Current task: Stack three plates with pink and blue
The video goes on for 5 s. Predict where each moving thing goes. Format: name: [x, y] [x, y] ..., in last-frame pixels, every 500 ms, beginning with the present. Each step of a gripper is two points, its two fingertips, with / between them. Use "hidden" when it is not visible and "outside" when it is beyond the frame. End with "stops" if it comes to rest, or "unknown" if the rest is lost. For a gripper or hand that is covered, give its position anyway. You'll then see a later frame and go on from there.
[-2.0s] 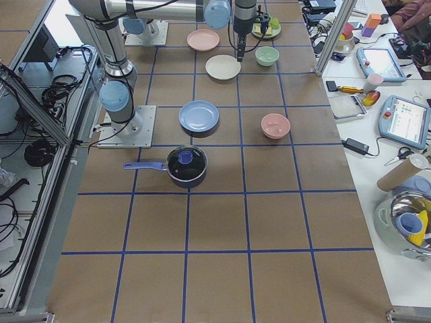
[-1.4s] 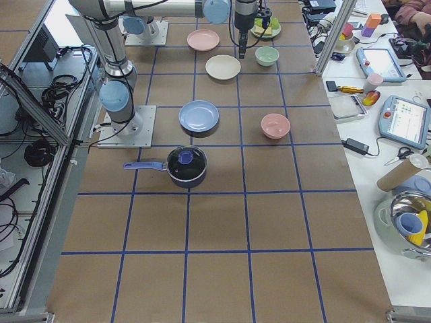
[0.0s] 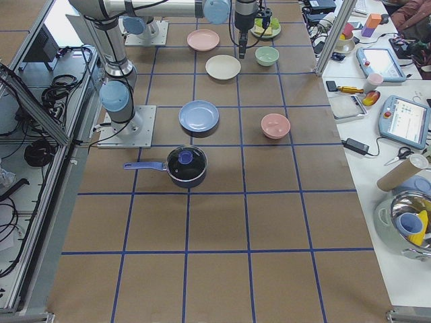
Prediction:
robot's right gripper: [243, 44]/[242, 58] [243, 44]/[241, 58] [242, 45]/[241, 59] [241, 47]/[240, 61] [239, 52]/[238, 65] [235, 62]/[234, 75] [231, 65]/[229, 78] [224, 79]/[223, 93] [215, 97]/[214, 112] [206, 115]/[206, 129] [201, 118]/[200, 133]

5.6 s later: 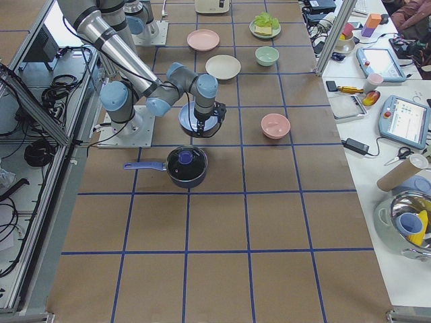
pink plate: [203, 40] [203, 40] [203, 40] [203, 40] [208, 38] [213, 36] [218, 36] [222, 45] [225, 54] [225, 59] [224, 64]
blue plate: [199, 116] [199, 116] [199, 116] [199, 116] [200, 116] [201, 116] [202, 115] [205, 113] [207, 111] [209, 108] [211, 105]
robot's left gripper: outside/[221, 6] [210, 24]/[208, 34] [203, 40]/[201, 50] [200, 45]/[199, 52] [200, 49]/[200, 50] [205, 46]/[205, 47] [216, 42]/[216, 42] [218, 52]/[218, 53] [221, 62]/[221, 62] [221, 69]/[221, 69] [220, 60]/[218, 67]
robot's right gripper: [201, 119]/[199, 135] [202, 122]/[200, 136] [202, 124]/[200, 137] [200, 126]/[199, 135] [199, 131]/[198, 132] [199, 131]/[199, 132] [200, 130]/[200, 131] [202, 127]/[202, 128] [206, 124]/[206, 125] [207, 123]/[207, 124] [209, 121]/[209, 121]

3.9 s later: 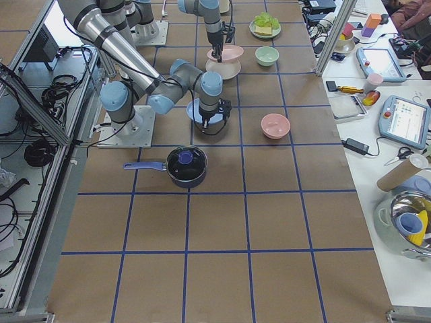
pink plate: [226, 53] [225, 58] [225, 63] [224, 66] stops
blue plate: [207, 111] [209, 108] [211, 106] [216, 94] [223, 74] [227, 63] [228, 62] [228, 61] [228, 61] [227, 62] [225, 63]
robot's left gripper: [221, 60]/[221, 61] [221, 68]/[221, 68] [220, 64]/[219, 69] [222, 37]/[221, 48] [215, 13]/[215, 24] outside/[216, 9] outside/[218, 6] outside/[219, 5] outside/[222, 1] stops
robot's right gripper: [205, 124]/[205, 125] [207, 123]/[207, 124] [208, 122]/[208, 122] [212, 110]/[211, 110] [218, 83]/[218, 84] [228, 66]/[228, 67] [226, 67]/[226, 67] [226, 69]/[226, 69] [225, 70]/[225, 71] [223, 71]/[223, 72] [230, 64]/[229, 74]

